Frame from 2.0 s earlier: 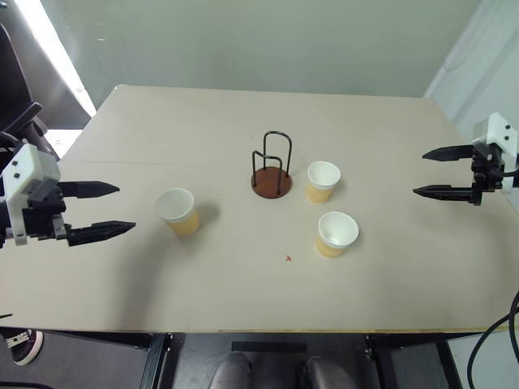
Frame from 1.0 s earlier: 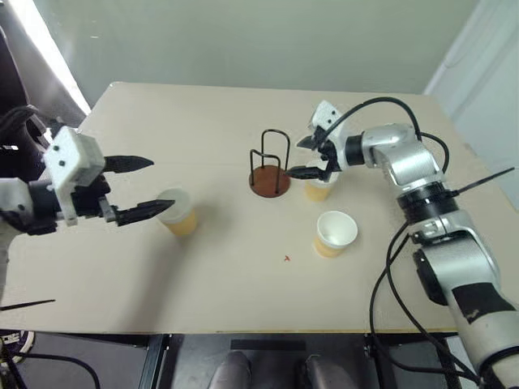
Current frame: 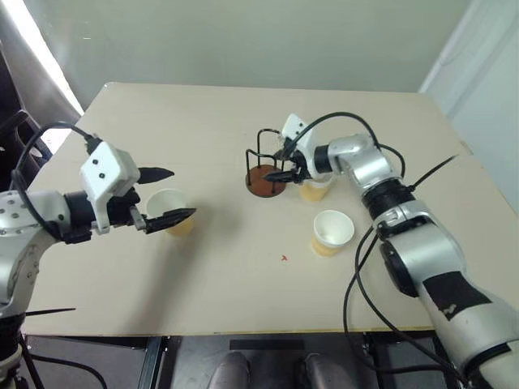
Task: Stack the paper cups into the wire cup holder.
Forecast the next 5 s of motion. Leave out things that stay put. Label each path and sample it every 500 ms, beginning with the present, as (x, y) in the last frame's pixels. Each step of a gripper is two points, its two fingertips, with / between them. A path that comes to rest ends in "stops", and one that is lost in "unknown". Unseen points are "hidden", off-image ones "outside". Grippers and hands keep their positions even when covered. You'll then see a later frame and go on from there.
wire cup holder with wooden base: (268, 167) (264, 166) (281, 228) (285, 249) stops
yellow and white paper cup: (333, 233) (333, 233) (333, 233) (333, 233) (333, 233) (333, 233) (330, 225) (314, 182) (302, 207) (285, 244) (285, 244)
left gripper: (174, 173)/(196, 209) (184, 181)/(202, 219) (212, 235)/(210, 282) (217, 241)/(213, 289) (220, 236)/(215, 283) (219, 226)/(219, 273) (217, 220)/(219, 265) (217, 215)/(220, 260) (218, 221)/(221, 267) (213, 218)/(218, 263) (208, 176)/(225, 216)
right gripper: (273, 156)/(263, 177) (264, 164)/(262, 171) (289, 224)/(289, 229) (290, 245)/(298, 259) (319, 211)/(340, 259) (325, 224)/(341, 263) (329, 229)/(337, 253) (332, 182)/(321, 207) (319, 206)/(310, 229) (295, 200)/(318, 239) (313, 173)/(319, 203)

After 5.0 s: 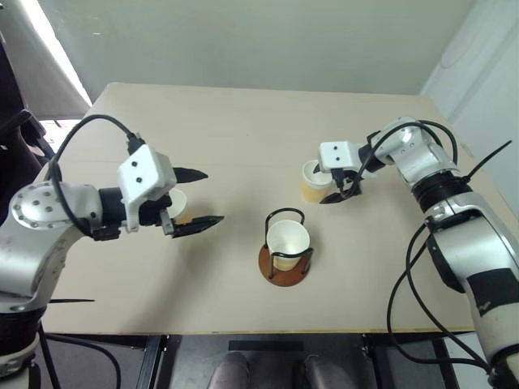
yellow and white paper cup: (319, 181) (313, 177) (307, 174) (299, 192) (292, 215) (285, 238) stops
yellow and white paper cup: (173, 212) (173, 212) (173, 212) (173, 212) (173, 212) (173, 212) (173, 212) (172, 212) (169, 212) (206, 163) (280, 190)
left gripper: (208, 176)/(225, 216) (212, 189)/(223, 232) (215, 201)/(222, 248) (217, 213)/(222, 261) (215, 216)/(220, 264) (213, 220)/(218, 267) (176, 199)/(185, 241) (160, 201)/(167, 232) (168, 216)/(173, 224) (195, 163)/(207, 175) (265, 189)/(272, 204)
right gripper: (313, 173)/(319, 203) (319, 169)/(317, 198) (325, 166)/(316, 193) (321, 184)/(311, 210) (307, 201)/(311, 228) (294, 218)/(311, 246) (321, 170)/(343, 214) (356, 139)/(373, 186) (361, 146)/(371, 193) (370, 165)/(378, 215) (386, 190)/(393, 242)

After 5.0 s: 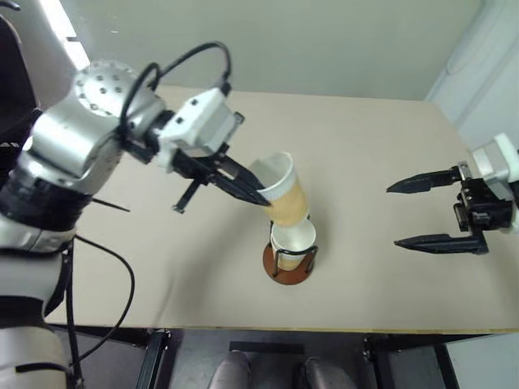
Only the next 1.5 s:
yellow and white paper cup: (285, 244) (296, 245) stops
yellow and white paper cup: (285, 238) (297, 240) stops
yellow and white paper cup: (280, 190) (289, 212) (295, 225) (298, 233)
left gripper: (265, 189)/(272, 204) (278, 214)/(280, 226) (291, 217)/(278, 236) (306, 214)/(275, 245)
right gripper: (386, 190)/(393, 242) (390, 183)/(396, 241) stops

